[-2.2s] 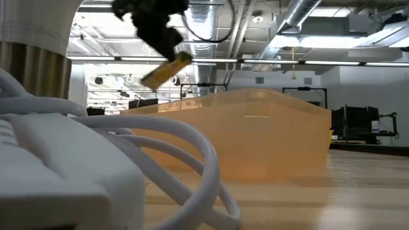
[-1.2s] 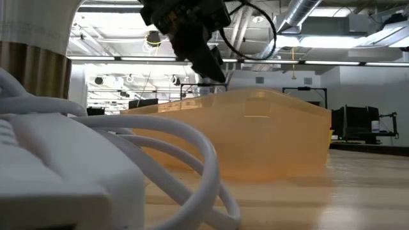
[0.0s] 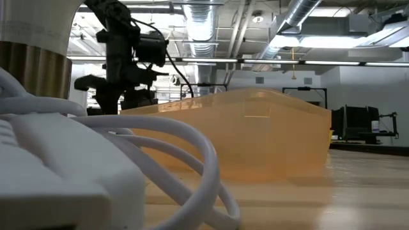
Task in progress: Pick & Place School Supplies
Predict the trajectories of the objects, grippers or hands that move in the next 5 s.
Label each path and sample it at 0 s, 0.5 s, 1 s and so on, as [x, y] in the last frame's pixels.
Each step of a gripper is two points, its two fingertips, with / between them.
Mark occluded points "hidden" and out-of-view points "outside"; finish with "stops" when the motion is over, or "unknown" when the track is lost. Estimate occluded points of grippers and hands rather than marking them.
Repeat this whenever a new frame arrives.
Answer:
robot's left gripper: [128, 127]/[116, 127] [129, 140]/[117, 141] [128, 153]/[120, 154] [148, 120]/[147, 121] [188, 55]/[187, 54] [201, 91]/[197, 88] [206, 62]/[202, 50] [192, 13]/[193, 3] [183, 5]/outside [180, 14]/[181, 7] [158, 45]/[159, 40]

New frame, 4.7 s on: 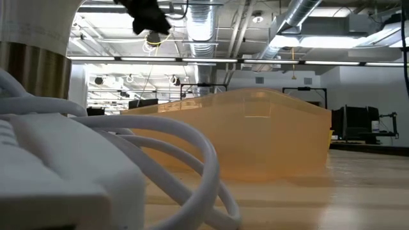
robot's left gripper: [168, 34]/[170, 29] [154, 68]/[154, 62] [149, 99]/[148, 96] [145, 125]/[140, 120] [155, 136]/[150, 134] [162, 139]/[158, 136] [159, 153]/[159, 153] [159, 90]/[159, 89] [62, 18]/[58, 14] outside outside

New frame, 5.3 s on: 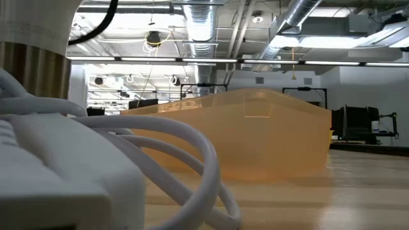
robot's left gripper: outside outside outside [85, 53]/[78, 30] [128, 104]/[131, 96] [125, 136]/[124, 131] [120, 159]/[120, 158] [138, 153]/[139, 152] [130, 105]/[131, 104] [41, 45]/[41, 45] [70, 82]/[65, 77]

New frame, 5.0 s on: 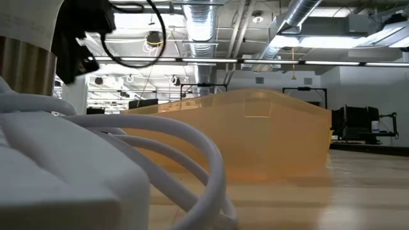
robot's left gripper: [70, 82]/[65, 77] [86, 130]/[59, 123] [96, 132]/[74, 131] [100, 135]/[77, 135] [98, 142]/[76, 143] [97, 151]/[83, 153] [104, 131]/[104, 131] [124, 108]/[119, 105] [154, 113]/[154, 113] [159, 135]/[159, 135] [161, 143]/[161, 143]

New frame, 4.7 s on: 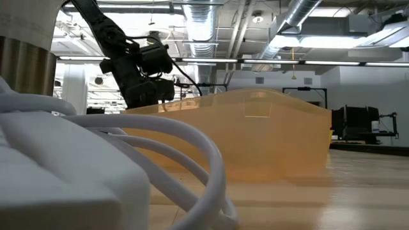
robot's left gripper: [160, 141]/[160, 141] [162, 142]/[162, 142] [162, 141]/[162, 141] [160, 150]/[160, 150] [159, 150]/[159, 150] [171, 133]/[171, 133] [167, 143]/[167, 143] [157, 149]/[157, 149] [151, 150]/[151, 150] [167, 131]/[167, 131] [164, 146]/[164, 146]

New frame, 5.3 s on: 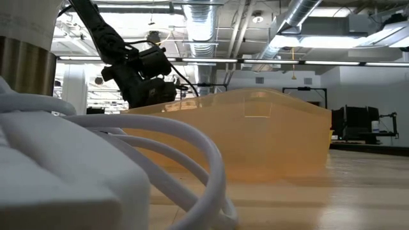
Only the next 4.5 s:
robot's left gripper: [167, 138]/[167, 138] [166, 139]/[166, 139] [167, 138]/[167, 138] [166, 139]/[166, 139] [169, 144]/[169, 144] [167, 145]/[167, 145] [158, 152]/[158, 152] [156, 150]/[156, 150] [165, 105]/[167, 102] [157, 97]/[162, 87]

